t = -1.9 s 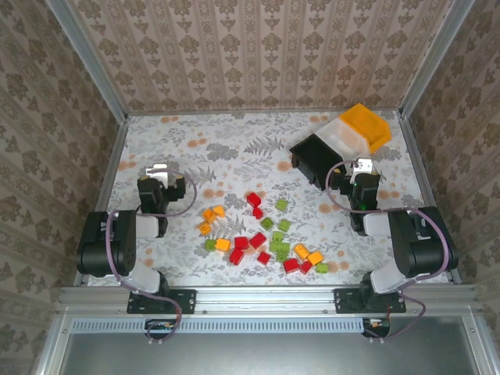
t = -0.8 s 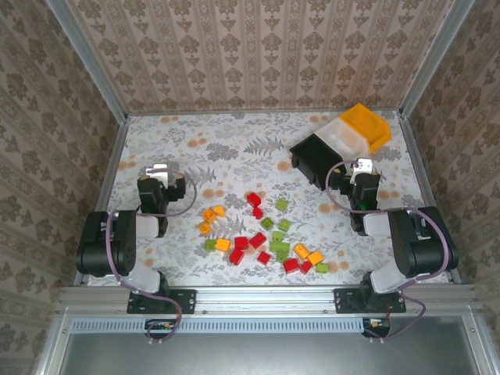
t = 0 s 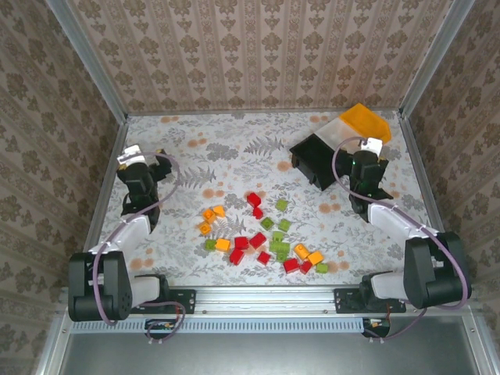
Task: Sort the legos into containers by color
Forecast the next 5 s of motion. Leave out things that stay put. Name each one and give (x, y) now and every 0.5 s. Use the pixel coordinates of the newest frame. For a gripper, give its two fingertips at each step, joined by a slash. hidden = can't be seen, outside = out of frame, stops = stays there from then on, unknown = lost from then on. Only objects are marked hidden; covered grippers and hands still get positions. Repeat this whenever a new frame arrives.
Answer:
black, white and orange three-bin tray: (341, 145) (341, 145) (341, 145) (324, 154) (320, 156) (320, 156) (320, 164) (315, 161) (284, 162) (262, 167) (261, 175)
robot's left gripper: (129, 163)/(157, 152) (130, 170)/(142, 149) (154, 154)/(165, 139) (195, 166)/(210, 157) (235, 167)/(251, 160) (266, 162)/(279, 159) (266, 162)/(269, 161) (264, 170)/(268, 169) (235, 164)/(238, 164) (208, 172)/(211, 172) (210, 176)/(213, 176)
robot's right gripper: (346, 150)/(375, 157) (332, 142)/(355, 153) (295, 156)/(316, 159) (262, 158)/(281, 162) (291, 141)/(311, 151) (316, 157)/(336, 169) (326, 153)/(346, 166) (333, 153)/(353, 167) (335, 154)/(355, 168) stops

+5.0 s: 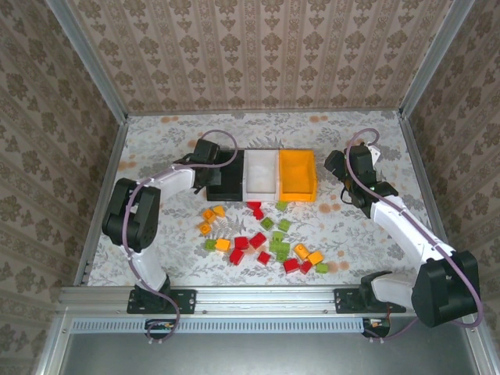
green lego brick: (281, 205) (281, 205) (281, 205) (281, 205) hidden hidden hidden hidden (296, 174) hidden (294, 179)
robot's left gripper: (210, 176)/(213, 176) (215, 168)/(217, 168) (209, 172)/(218, 172) (196, 157)/(222, 154) (206, 182)/(231, 179) (198, 185)/(223, 181) (192, 187)/(217, 181) (191, 197)/(215, 189) (193, 204)/(218, 197) (192, 202)/(216, 194) (190, 208)/(214, 199)
robot's right gripper: (335, 157)/(355, 171) (336, 157)/(355, 170) (333, 160)/(353, 173) (304, 178)/(326, 186) (276, 200)/(295, 205) (276, 199)/(291, 203) (281, 202)/(289, 204) (300, 174)/(308, 176) (294, 159)/(309, 164) (257, 190)/(277, 188) (245, 210)/(264, 205)

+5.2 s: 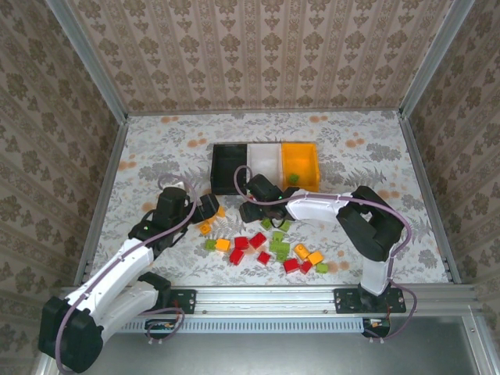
robot's left gripper: (189, 209)/(213, 200) (189, 209)/(212, 200) (189, 209)/(212, 200) (185, 211)/(207, 201) (197, 210)/(218, 209) (201, 209)/(217, 209) (195, 212)/(217, 213) (196, 217)/(216, 218) (203, 214)/(211, 215) (215, 181)/(224, 182) (228, 166)/(240, 168)
robot's right gripper: (246, 212)/(261, 207) (252, 211)/(258, 209) (253, 175)/(259, 174) (254, 158)/(269, 157) (257, 161)/(275, 160) (262, 159)/(280, 159) (263, 161)/(282, 161) (265, 159)/(283, 159) (266, 161)/(285, 162) (274, 168)/(293, 170) (285, 188)/(304, 189)

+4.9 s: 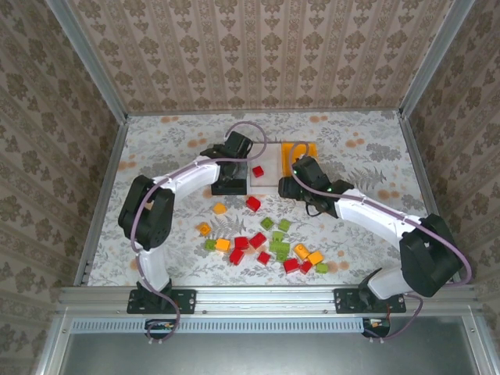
robot's left gripper: (229, 167)/(239, 168) (225, 163)/(252, 165) (209, 190)/(236, 190) (192, 196)/(220, 193) (188, 194)/(215, 190) (176, 200)/(202, 194) (178, 207)/(201, 197) (190, 229)/(212, 224) (191, 231)/(210, 227) (197, 228)/(206, 226) (207, 193)/(215, 192)
robot's right gripper: (284, 185)/(303, 186) (278, 205)/(297, 204) (259, 223)/(276, 216) (261, 225)/(271, 219) (274, 195)/(282, 192) (293, 161)/(303, 162) (285, 162)/(305, 164) (283, 182)/(302, 182) (285, 175)/(305, 176) (287, 177)/(307, 178) (288, 178)/(308, 179)

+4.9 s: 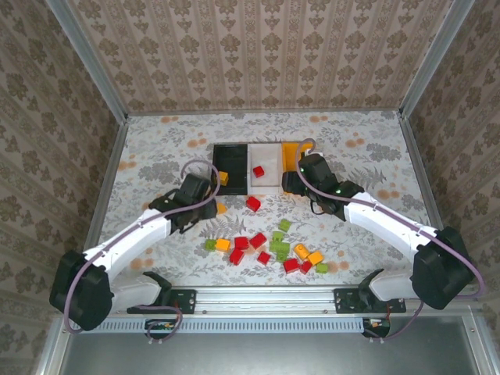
robot's left gripper: (203, 208)/(211, 207) (223, 166)/(231, 165) (221, 160)/(244, 159) (220, 188)/(248, 190) (207, 204)/(234, 203) (204, 205)/(231, 203) (201, 204)/(228, 202) (198, 208)/(225, 206) (198, 215)/(226, 214) (202, 213)/(227, 216) (211, 207)/(227, 209)
robot's right gripper: (288, 177)/(308, 178) (290, 181)/(310, 182) (289, 195)/(309, 195) (274, 225)/(293, 221) (275, 218)/(293, 219) (287, 222)/(297, 223) (304, 192)/(312, 194) (296, 163)/(305, 165) (286, 159)/(304, 163) (289, 169)/(307, 173) (293, 164)/(311, 168)

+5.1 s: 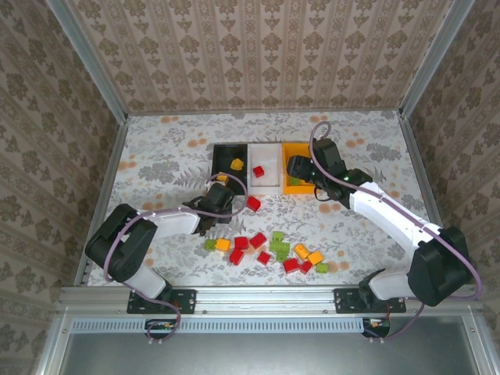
green lego brick: (277, 237) (277, 237) (277, 237) (277, 237) hidden hidden hidden (291, 173) stops
orange lego brick: (315, 258) (315, 258) (315, 258) (315, 258) (315, 258) (315, 258) (315, 258) (315, 258) (315, 258) (309, 258) (305, 259)
robot's left gripper: (212, 208)/(225, 209) (213, 196)/(224, 197) (223, 167)/(235, 166) (224, 165)/(251, 165) (207, 200)/(234, 200) (202, 205)/(229, 204) (201, 206)/(228, 205) (198, 211)/(225, 209) (198, 213)/(225, 211) (197, 216)/(222, 213) (195, 217)/(220, 213)
robot's right gripper: (293, 163)/(311, 168) (296, 171)/(314, 176) (299, 184)/(317, 189) (288, 204)/(306, 205) (270, 240)/(288, 236) (275, 234)/(284, 233) (286, 186)/(296, 186) (288, 164)/(305, 167) (298, 207)/(317, 209) (307, 258)/(331, 260) (281, 255)/(301, 257)

